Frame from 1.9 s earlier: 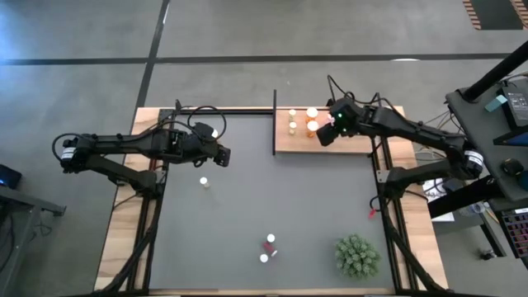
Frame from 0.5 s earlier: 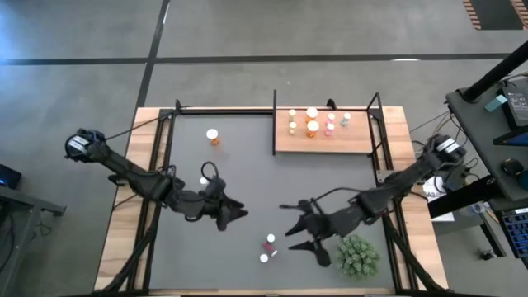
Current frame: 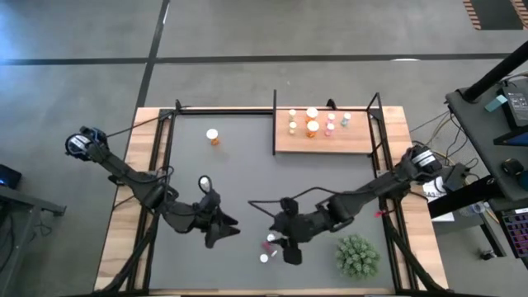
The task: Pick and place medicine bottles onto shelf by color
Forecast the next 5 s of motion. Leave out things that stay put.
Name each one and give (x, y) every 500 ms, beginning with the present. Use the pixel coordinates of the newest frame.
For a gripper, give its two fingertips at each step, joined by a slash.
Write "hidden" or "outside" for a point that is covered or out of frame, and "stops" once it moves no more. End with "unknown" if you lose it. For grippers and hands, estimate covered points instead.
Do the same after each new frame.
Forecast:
robot's right gripper: (269, 241)/(269, 229) (272, 235)/(271, 224) (272, 238)/(271, 225) (272, 242)/(269, 228) (269, 246)/(267, 232) (271, 244)/(269, 231) (270, 244)/(269, 231) (272, 242)/(271, 232) (270, 243)/(270, 232) (270, 241)/(270, 234) (281, 230)/(280, 223)

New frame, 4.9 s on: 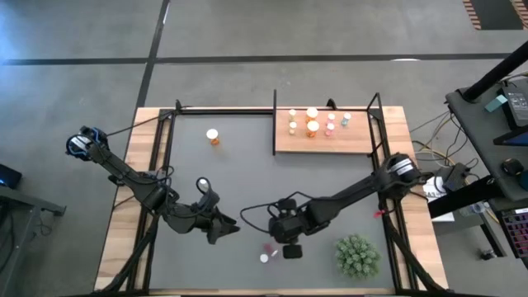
robot's left gripper: (237, 223)/(240, 229) (238, 210)/(242, 215) (244, 182)/(249, 184) (236, 125)/(242, 126) (220, 94)/(227, 95) (220, 92)/(226, 92) (221, 93)/(227, 94) (221, 93)/(228, 94) (224, 95)/(231, 96) (227, 97)/(233, 97) (231, 99)/(237, 99)
robot's right gripper: (278, 235)/(277, 228) (299, 207)/(299, 201) (322, 170)/(326, 165) (338, 142)/(344, 140) (343, 130)/(349, 129) (344, 128)/(350, 126) (342, 129)/(348, 127) (339, 130)/(344, 127) stops

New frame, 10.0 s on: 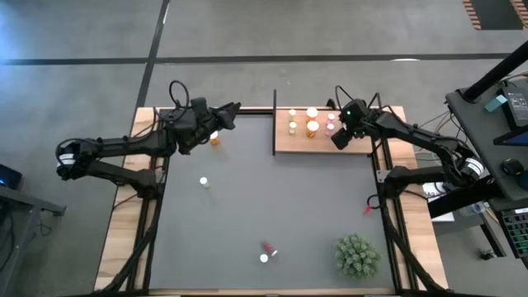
robot's left gripper: (234, 103)/(240, 103) (234, 103)/(240, 103) (244, 113)/(248, 114) (265, 155)/(268, 155) (245, 202)/(252, 200) (215, 205)/(225, 202) (196, 195)/(206, 192) (199, 185)/(209, 182) (200, 180)/(210, 178) (203, 179)/(208, 178) (213, 177)/(218, 176)
robot's right gripper: (341, 132)/(348, 127) (340, 128)/(348, 122) (337, 110)/(345, 104) (326, 110)/(332, 103) (326, 111)/(332, 104) (326, 114)/(332, 107) (324, 112)/(330, 105) stops

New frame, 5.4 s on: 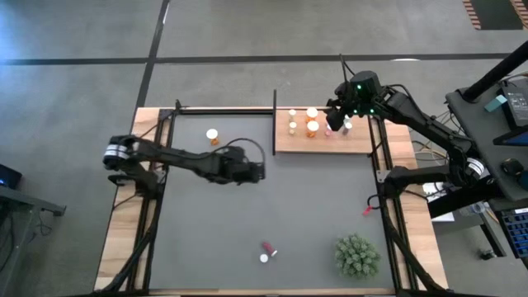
robot's left gripper: (248, 168)/(253, 168) (271, 160)/(276, 161) (270, 166)/(275, 167) (270, 167)/(275, 169) (270, 168)/(277, 171) (270, 161)/(281, 165) (235, 139)/(248, 143) (212, 140)/(225, 146) (209, 143)/(221, 148) stops
robot's right gripper: (324, 110)/(330, 103) (324, 111)/(330, 104) (324, 115)/(330, 108) (324, 115)/(330, 108) (324, 115)/(330, 108) (320, 120)/(325, 113) (296, 143)/(297, 134) (282, 168)/(280, 159) (274, 170)/(273, 160) (272, 171)/(273, 161) (270, 175)/(270, 165)

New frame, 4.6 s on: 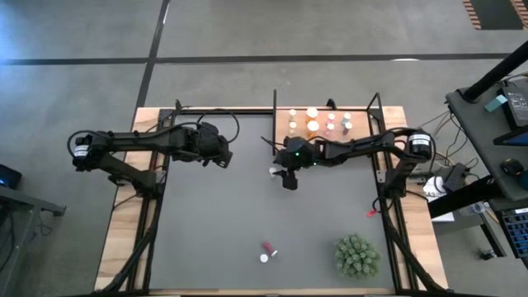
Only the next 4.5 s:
yellow-green bottle with white cap: (273, 172) (273, 172) (273, 172) (283, 162) (296, 142) stops
robot's right gripper: (273, 172)/(273, 163) (270, 175)/(270, 165) (270, 174)/(271, 167) (275, 172)/(276, 166) (292, 143)/(295, 138) (291, 140)/(295, 137) (290, 140)/(293, 136) stops

